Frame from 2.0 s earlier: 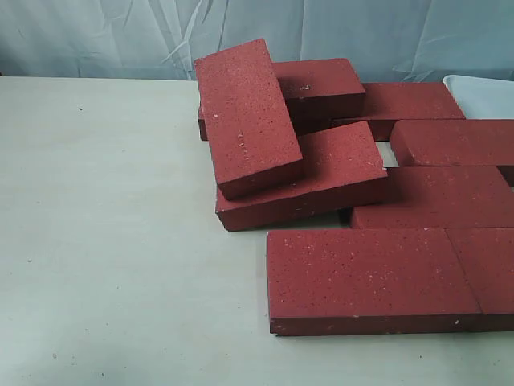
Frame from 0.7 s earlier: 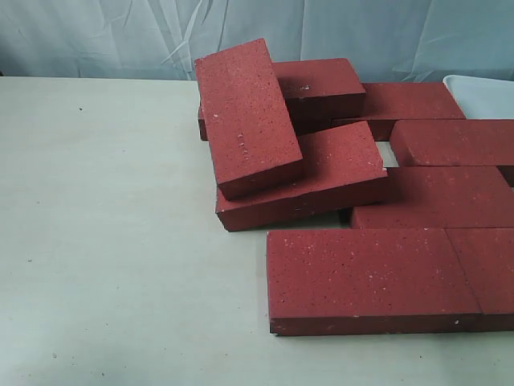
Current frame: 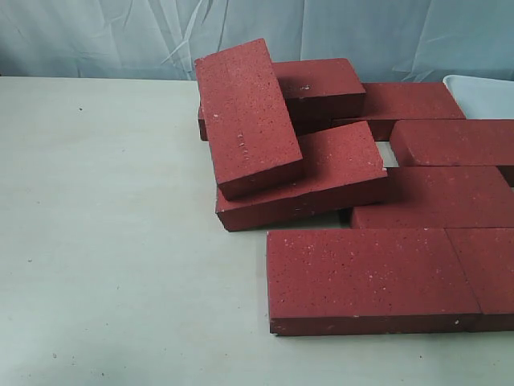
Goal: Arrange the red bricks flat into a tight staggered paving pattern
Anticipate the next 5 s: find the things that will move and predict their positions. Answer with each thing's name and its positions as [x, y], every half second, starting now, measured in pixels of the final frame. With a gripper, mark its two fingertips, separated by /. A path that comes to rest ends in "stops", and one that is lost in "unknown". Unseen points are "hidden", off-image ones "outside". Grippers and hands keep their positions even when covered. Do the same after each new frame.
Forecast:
red brick: [248, 119] [248, 119] [248, 119] [248, 119] [248, 119] [241, 120] [217, 127] [176, 145] [164, 147] [155, 149] [147, 154]
robot's right gripper: outside outside outside [424, 75]/[424, 75] [330, 106]/[330, 106] [301, 131]/[301, 131] [247, 148]/[247, 148] [203, 176]/[203, 176] [183, 159]/[183, 159] [244, 132]/[244, 132] [178, 161]/[178, 161]

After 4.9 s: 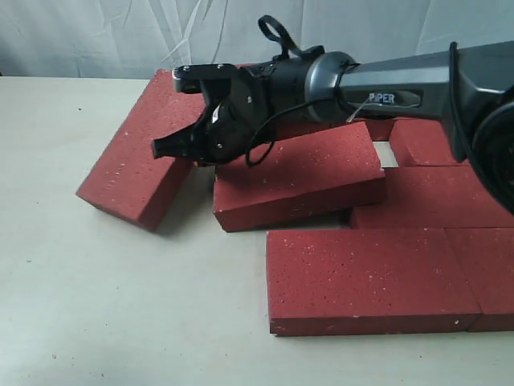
red brick: [149, 150] [140, 168] [137, 175] stops
robot's left gripper: outside outside outside outside outside outside outside outside outside [15, 215]/[15, 215] [117, 217]/[117, 217]
robot's right gripper: [195, 162]/[195, 162] [159, 172]/[159, 172] [195, 148]/[195, 148] [313, 150]/[313, 150] [397, 152]/[397, 152] [400, 151]/[400, 151] [402, 155]/[402, 155] [401, 153]/[401, 153] [398, 153]/[398, 153] [379, 161]/[379, 161] [376, 170]/[376, 170]

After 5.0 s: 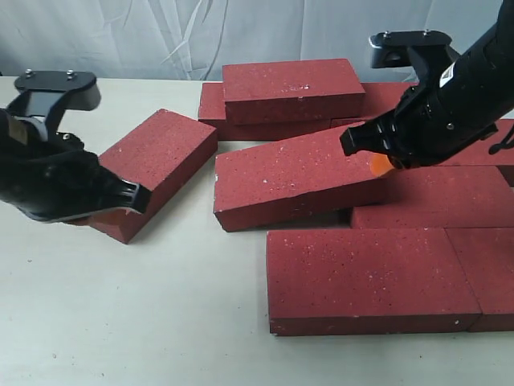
red brick: [137, 175] [137, 175] [137, 175] [137, 175] [137, 175] [138, 175] [138, 175] [127, 169] [116, 164] [115, 162] [99, 164]
red brick: [300, 176] [300, 176] [300, 176] [293, 159] [288, 150] [287, 149] [287, 149] [289, 148] [290, 148] [282, 146] [257, 155]
robot's left gripper: [117, 217]/[117, 217] [210, 207]/[211, 207] [235, 218]/[236, 218] [234, 198]/[234, 198] [233, 203]/[233, 203] [235, 200]/[235, 200] [228, 207]/[229, 207] [173, 188]/[173, 188] [131, 197]/[131, 197] [148, 192]/[149, 192] [149, 191]/[150, 191]
robot's right gripper: [376, 170]/[376, 170] [395, 181]/[395, 181] [374, 207]/[374, 207] [355, 170]/[355, 170] [349, 174]/[349, 174] [347, 163]/[347, 163] [350, 169]/[350, 169] [362, 131]/[362, 131] [384, 133]/[384, 133] [362, 138]/[362, 138] [330, 141]/[330, 141]

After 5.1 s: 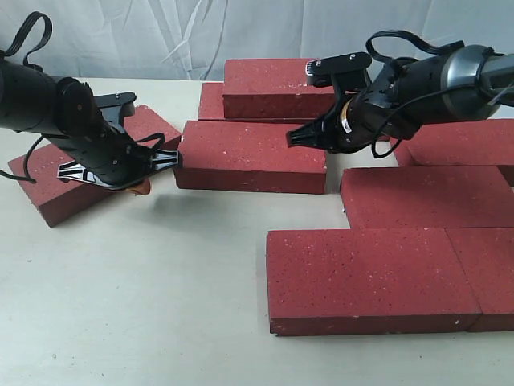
red brick: [251, 157] [251, 157] [251, 157] [251, 157] [251, 157] [253, 155] [255, 155] [257, 156] [267, 156] [288, 155] [307, 154]
robot's left gripper: [149, 191]/[150, 191] [150, 190]/[150, 190] [137, 159]/[137, 159] [134, 144]/[134, 144] [171, 161]/[171, 161] [177, 166]/[178, 166] [177, 170]/[177, 170] [182, 169]/[182, 169] [199, 171]/[199, 171] [216, 163]/[216, 163] [226, 170]/[226, 170]
robot's right gripper: [330, 142]/[330, 142] [333, 157]/[333, 157] [313, 184]/[313, 184] [312, 195]/[312, 195] [310, 186]/[310, 186] [307, 188]/[307, 188] [314, 187]/[314, 187] [312, 148]/[312, 148] stops

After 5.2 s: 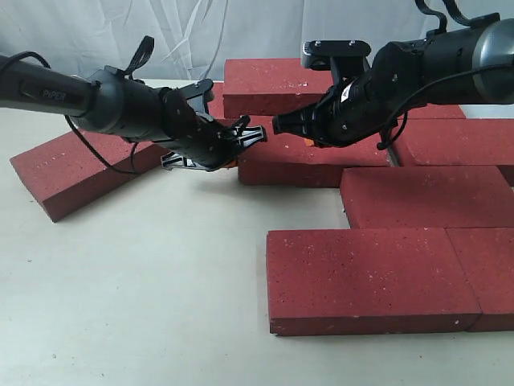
red brick: [97, 160] [97, 160] [97, 160] [97, 160] [97, 160] [97, 160] [97, 160] [97, 160] [97, 160] [95, 164] [92, 171]
red brick: [314, 153] [323, 153] [333, 154] stops
robot's left gripper: [240, 163]/[240, 163] [250, 170]/[250, 169] [260, 174]/[261, 174] [205, 158]/[206, 158] [170, 145]/[170, 145] [113, 138]/[113, 138] [97, 164]/[98, 164] [102, 153]/[103, 153] [89, 151]/[89, 151] [119, 134]/[119, 134] [111, 158]/[111, 158]
robot's right gripper: [310, 142]/[310, 142] [310, 141]/[310, 141] [310, 142]/[310, 142] [317, 144]/[317, 144] [337, 150]/[337, 150] [331, 161]/[331, 161] [346, 215]/[346, 215] [342, 221]/[342, 221] [361, 207]/[361, 207] stops

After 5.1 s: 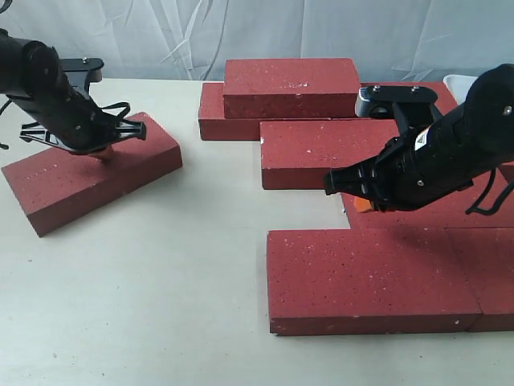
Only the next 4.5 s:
red brick: [92, 173] [108, 195] [125, 218] [138, 236] [138, 236] [138, 236] [146, 231] [162, 221] [178, 211] [182, 210]
robot's left gripper: [114, 164]/[114, 164] [137, 203]/[137, 203] [162, 231]/[162, 231] [152, 213]/[153, 213] [22, 152]/[23, 152] [31, 226]/[31, 226] [68, 229]/[68, 229] [88, 216]/[88, 216] [106, 204]/[107, 204] [112, 202]/[112, 202]
robot's right gripper: [360, 206]/[360, 206] [362, 209]/[362, 209] [362, 209]/[362, 209] [354, 203]/[354, 203] [227, 194]/[227, 194] [200, 231]/[200, 231] [207, 230]/[207, 230] [223, 219]/[223, 219] [234, 214]/[234, 214] [239, 217]/[239, 217]

